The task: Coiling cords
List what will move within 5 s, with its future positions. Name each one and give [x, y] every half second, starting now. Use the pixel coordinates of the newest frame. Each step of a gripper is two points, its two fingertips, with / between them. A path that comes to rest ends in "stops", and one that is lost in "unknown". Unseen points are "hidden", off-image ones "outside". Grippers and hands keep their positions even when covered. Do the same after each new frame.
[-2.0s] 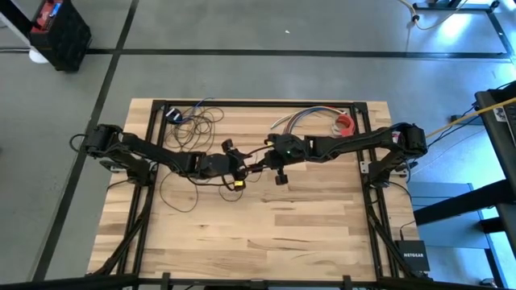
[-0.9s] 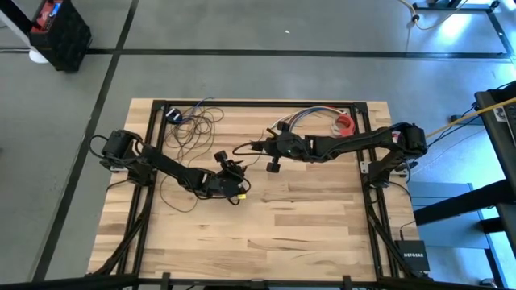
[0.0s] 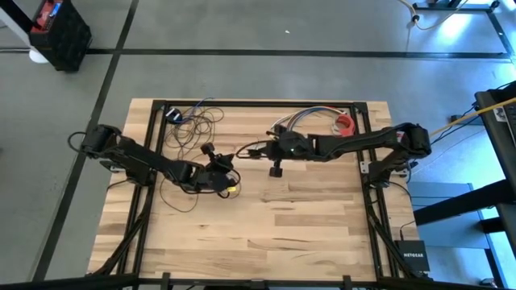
round black cord reel: [227, 161] [228, 162] [231, 158] [235, 157] [238, 166] [241, 174] stops
robot's left gripper: [234, 154]/[234, 154] [236, 157]/[236, 157] [242, 151]/[243, 152] [243, 151]/[244, 152] [240, 152]/[245, 158] [229, 163]/[234, 169] [232, 169]/[235, 176] [237, 179]/[237, 187] [237, 179]/[237, 186] [230, 194]/[229, 203] [228, 185]/[229, 193]
robot's right gripper: [259, 151]/[259, 151] [247, 150]/[247, 150] [241, 144]/[241, 144] [240, 141]/[240, 140] [242, 144]/[242, 143] [248, 155]/[248, 155] [258, 175]/[258, 166] [263, 186]/[262, 176] [255, 186]/[255, 177] [253, 180]/[253, 171] [252, 182]/[251, 173]

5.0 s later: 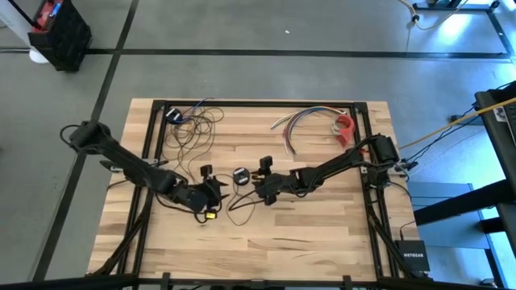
round black cord reel: [241, 176] [241, 176] [241, 175] [239, 171] [236, 166] [235, 162] [235, 165] [238, 168] [241, 168] stops
robot's left gripper: [228, 185]/[229, 193] [243, 180]/[243, 187] [243, 175]/[244, 181] [243, 174]/[243, 175] [235, 163]/[235, 163] [235, 158]/[235, 159] [235, 160]/[235, 160] [237, 166]/[237, 166] [243, 165]/[243, 165] stops
robot's right gripper: [252, 182]/[251, 173] [258, 174]/[257, 165] [258, 175]/[257, 166] [258, 174]/[258, 165] [256, 186]/[255, 175] [251, 190]/[251, 179] [250, 181]/[250, 180] [260, 158]/[260, 158] [247, 170]/[247, 168] [245, 173]/[245, 167] [261, 168]/[262, 155]

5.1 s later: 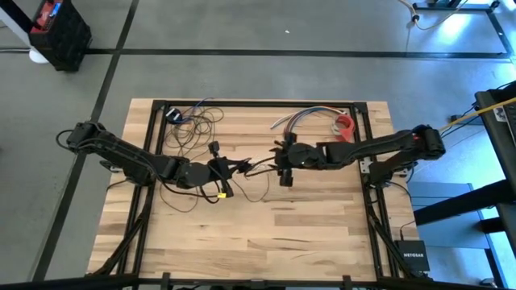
round black cord reel: [244, 167] [244, 167] [244, 167] [243, 169] [246, 173] [246, 170] [244, 161] [243, 155] [245, 152] [246, 152] [247, 156]
robot's left gripper: [244, 162]/[244, 162] [244, 162]/[244, 162] [244, 162]/[244, 162] [243, 166]/[243, 167] [245, 167]/[245, 167] [248, 166]/[248, 166] [248, 156]/[248, 156] [246, 147]/[246, 148] stops
robot's right gripper: [267, 165]/[268, 152] [266, 181]/[267, 168] [265, 178]/[265, 175] [270, 164]/[270, 163] [269, 157]/[269, 157] [247, 167]/[247, 166] [240, 164]/[240, 163] [242, 159]/[243, 158] [242, 161]/[242, 160] [242, 166]/[242, 163] [264, 163]/[264, 152]

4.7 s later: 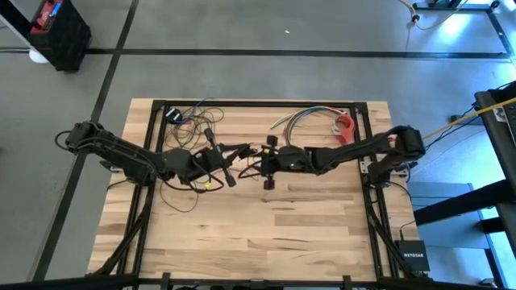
robot's left gripper: [247, 144]/[247, 144] [249, 148]/[249, 148] [251, 154]/[251, 154] [251, 154]/[251, 154] [251, 154]/[251, 154] [238, 143]/[242, 152] [230, 160]/[233, 167] [249, 157]/[252, 164] [255, 163]/[257, 170] [253, 165]/[254, 172] [256, 159]/[258, 165]
robot's right gripper: [247, 166]/[248, 158] [268, 159]/[269, 148] [257, 168]/[257, 157] [254, 168]/[253, 161] [253, 165]/[253, 163] [253, 164]/[253, 163] [251, 156]/[251, 155] stops

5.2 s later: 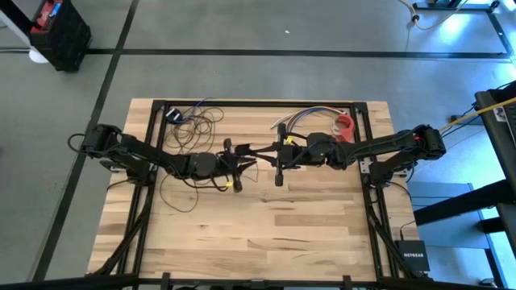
round black cord reel: [243, 149] [243, 149] [247, 151] [252, 150] [248, 158] [245, 164] [245, 170] [245, 175] [244, 179] [243, 182] [241, 183]
robot's left gripper: [256, 160]/[257, 162] [250, 155]/[250, 155] [234, 151]/[234, 151] [230, 159]/[230, 159] [235, 161]/[235, 161] [239, 161]/[239, 162] [237, 164]/[237, 165] [244, 166]/[244, 166] [249, 167]/[249, 168] [247, 172]/[247, 172] [245, 169]/[245, 171]
robot's right gripper: [251, 153]/[251, 152] [251, 153]/[251, 152] [254, 156]/[254, 155] [259, 153]/[259, 152] [256, 161]/[256, 160] [252, 167]/[252, 166] [254, 177]/[254, 176] [252, 179]/[252, 178] [250, 182]/[250, 181] [249, 181]/[249, 180] [246, 179]/[245, 178]

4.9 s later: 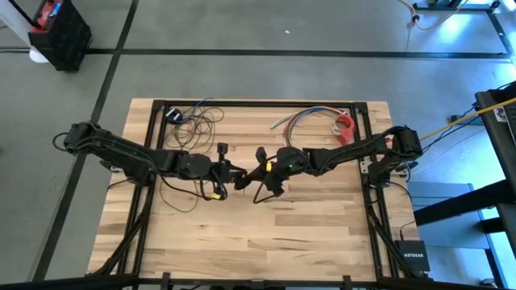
round black cord reel: [241, 183] [239, 184] [235, 169] [236, 165] [236, 163] [236, 161] [236, 156] stops
robot's left gripper: [246, 170]/[246, 171] [243, 159]/[244, 170] [231, 146]/[233, 157] [220, 150]/[222, 161] [224, 156]/[225, 167] [227, 166]/[226, 177] [224, 158]/[225, 170] [229, 157]/[230, 169] [231, 156]/[232, 163] stops
robot's right gripper: [247, 179]/[246, 178] [243, 177]/[243, 177] [240, 168]/[240, 167] [240, 166]/[240, 165] [240, 166]/[240, 165] [240, 166]/[240, 165] [241, 159]/[241, 158] [241, 161]/[241, 160] [241, 161]/[241, 160] [242, 160]/[242, 156] [252, 163]/[253, 155]

